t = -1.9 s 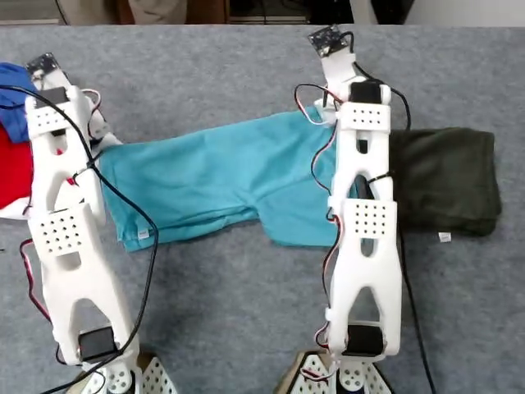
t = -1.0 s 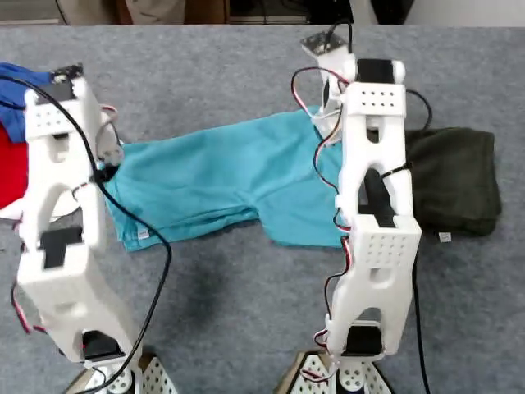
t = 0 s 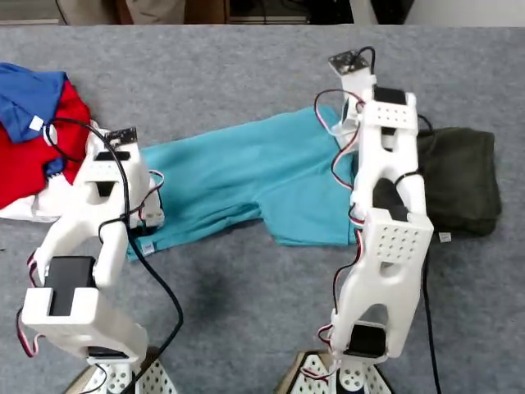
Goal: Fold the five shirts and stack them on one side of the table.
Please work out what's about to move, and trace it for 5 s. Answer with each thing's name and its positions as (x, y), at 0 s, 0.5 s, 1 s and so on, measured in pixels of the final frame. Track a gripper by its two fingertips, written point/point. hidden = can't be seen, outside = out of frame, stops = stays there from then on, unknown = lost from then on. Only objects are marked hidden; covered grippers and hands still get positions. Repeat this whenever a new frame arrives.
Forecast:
teal shirt: (238, 180) (238, 180) (236, 180) (235, 180) (235, 180) (235, 180) (235, 180) (235, 180) (235, 180) (234, 179) (228, 174)
left gripper: (141, 233)/(153, 228) (131, 176)/(144, 170) (114, 176)/(125, 172) (111, 163)/(123, 156) (101, 178)/(112, 171) (92, 193)/(102, 186) (86, 202)/(95, 195) stops
right gripper: (346, 156)/(356, 154) (332, 141)/(342, 138) (335, 148)/(345, 144) (333, 131)/(343, 128) (324, 176)/(332, 169) (315, 222)/(322, 211) (310, 256)/(317, 238) (311, 256)/(316, 240) (311, 252)/(316, 243) (314, 241)/(318, 235) (313, 195)/(316, 190)

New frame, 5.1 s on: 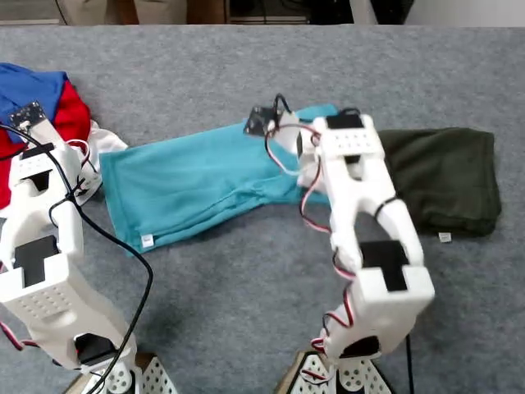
teal shirt: (226, 173) (223, 169) (223, 169) (223, 169) (223, 169) (223, 169) (223, 169) (223, 169) (223, 169) (221, 170) (206, 171)
left gripper: (86, 202)/(95, 195) (86, 202)/(95, 195) (86, 202)/(95, 195) (86, 202)/(95, 195) (75, 198)/(95, 184) (83, 215)/(112, 199) (94, 219)/(130, 197) (104, 218)/(140, 196) (106, 223)/(141, 199) (118, 212)/(135, 202) (95, 189)/(104, 184)
right gripper: (313, 185)/(316, 180) (298, 144)/(301, 139) (296, 136)/(300, 130) (306, 137)/(314, 129) (325, 148)/(336, 140) (343, 160)/(354, 153) stops

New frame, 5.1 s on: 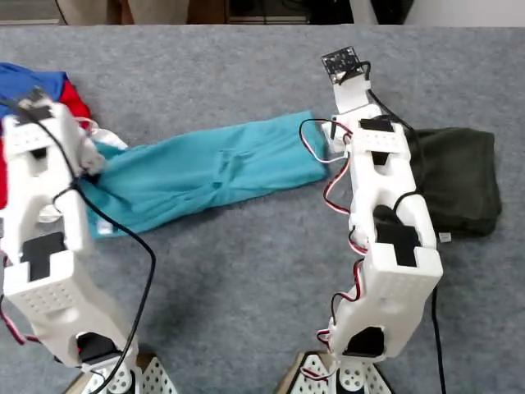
teal shirt: (203, 172) (183, 168) (204, 164) (217, 162) (226, 161) (229, 160) stops
left gripper: (88, 184)/(97, 179) (91, 150)/(100, 147) (189, 135)/(199, 134) (235, 135)/(248, 133) (263, 138)/(279, 134) (197, 132)/(220, 124) (92, 154)/(113, 143) (85, 184)/(103, 177) stops
right gripper: (341, 157)/(352, 154) (341, 157)/(352, 154) (341, 157)/(352, 154) (342, 157)/(353, 154) (343, 157)/(354, 154) (330, 157)/(341, 153) (279, 160)/(289, 154) (236, 165)/(245, 158) (244, 166)/(252, 160) (251, 167)/(259, 161) (266, 168)/(275, 162)

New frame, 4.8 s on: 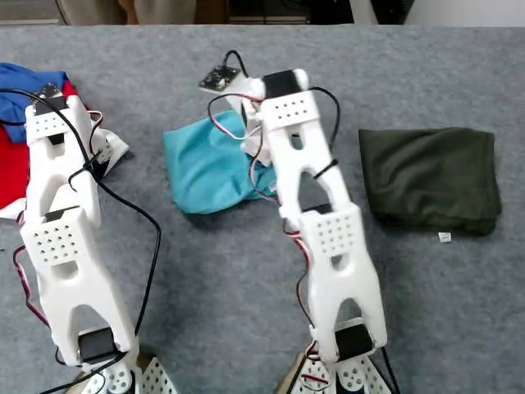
left gripper: (84, 185)/(101, 178) (84, 185)/(101, 178) (84, 185)/(101, 178) (102, 166)/(126, 152) (152, 162)/(171, 153) (165, 163)/(181, 156) (157, 149)/(174, 142) (131, 149)/(151, 140) (115, 181)/(133, 173) (102, 206)/(118, 199) (102, 206)/(118, 199)
right gripper: (264, 168)/(273, 163) (270, 167)/(279, 161) (283, 176)/(291, 171) (282, 161)/(291, 155) (283, 137)/(292, 131) (287, 139)/(296, 134) (293, 118)/(302, 112) (308, 124)/(320, 120) (287, 160)/(302, 158) (265, 183)/(285, 185) (255, 169)/(280, 179)

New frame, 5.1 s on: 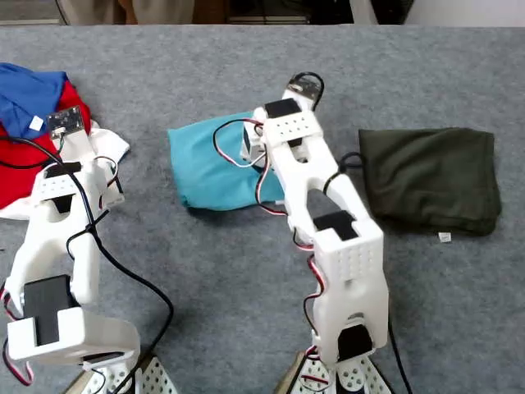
teal shirt: (237, 160) (237, 161) (254, 150) (359, 140) (432, 177) (440, 187) (441, 204) stops
red shirt: (39, 148) (39, 148) (39, 148) (39, 148) (39, 148) (39, 148) (39, 148) (39, 148) (39, 147) (39, 142) (39, 136)
blue shirt: (29, 111) (29, 111) (29, 111) (29, 111) (29, 111) (29, 111) (29, 111) (29, 111) (29, 111) (29, 116) (29, 129)
left gripper: (102, 206)/(118, 199) (102, 206)/(118, 199) (102, 206)/(118, 199) (102, 206)/(118, 199) (102, 206)/(118, 199) (95, 205)/(111, 198) (66, 200)/(83, 192) outside outside outside outside
right gripper: (254, 167)/(279, 178) (263, 170)/(272, 174) (280, 143)/(289, 146) (370, 124)/(378, 128) (466, 171)/(472, 176) (479, 179)/(486, 185) (479, 170)/(489, 183) (427, 147)/(446, 158) (384, 137)/(400, 144) (376, 135)/(391, 141) (376, 135)/(391, 141)

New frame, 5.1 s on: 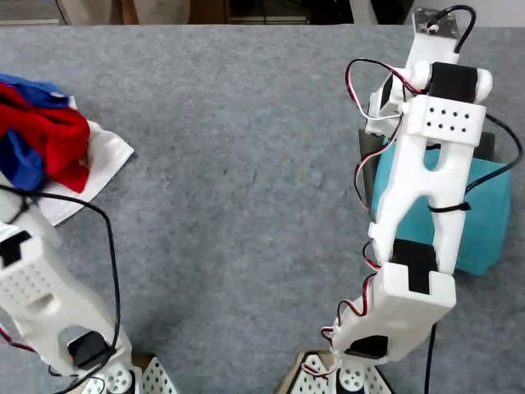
red shirt: (39, 135) (56, 187) hidden (2, 198) (57, 176) (97, 187) (137, 197) (170, 205) (178, 205) (186, 205) (193, 205)
blue shirt: (29, 131) (41, 164) (39, 177) stops
left gripper: outside outside outside outside (108, 93)/(118, 90) (75, 121)/(87, 116) (41, 150)/(56, 141) (14, 173)/(31, 161) outside outside outside
right gripper: (376, 135)/(391, 141) (345, 132)/(361, 135) (342, 133)/(358, 135) (342, 133)/(358, 135) (342, 135)/(358, 138) (307, 148)/(324, 147) (272, 161)/(289, 157) (246, 173)/(264, 166) (259, 184)/(273, 178) (273, 194)/(283, 189) (283, 203)/(291, 198)

